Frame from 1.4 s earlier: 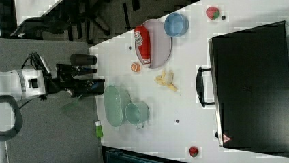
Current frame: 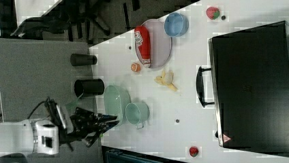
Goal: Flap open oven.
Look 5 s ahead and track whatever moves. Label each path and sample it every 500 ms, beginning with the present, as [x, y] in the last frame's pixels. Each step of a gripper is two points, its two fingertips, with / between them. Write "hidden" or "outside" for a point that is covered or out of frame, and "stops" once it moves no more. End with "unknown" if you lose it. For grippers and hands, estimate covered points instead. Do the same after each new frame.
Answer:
blue oven door with black handle: [212, 86] [212, 86] [212, 86] [212, 86] [211, 86] [211, 86] [206, 86] [203, 85] stops
black robot gripper: [117, 117]/[119, 122] [162, 105]/[162, 108] [199, 95]/[197, 97] [211, 93]/[209, 95] [212, 92]/[210, 93] [211, 91]/[208, 92] [204, 89]/[202, 91] [197, 90]/[195, 91] [195, 89]/[193, 90] [187, 86]/[185, 87] [124, 83]/[123, 87]

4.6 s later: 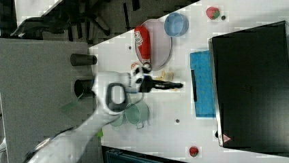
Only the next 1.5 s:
black robot gripper: [183, 85]/[181, 86] [116, 83]/[115, 87] [96, 86]/[95, 91] [95, 88]/[94, 93]

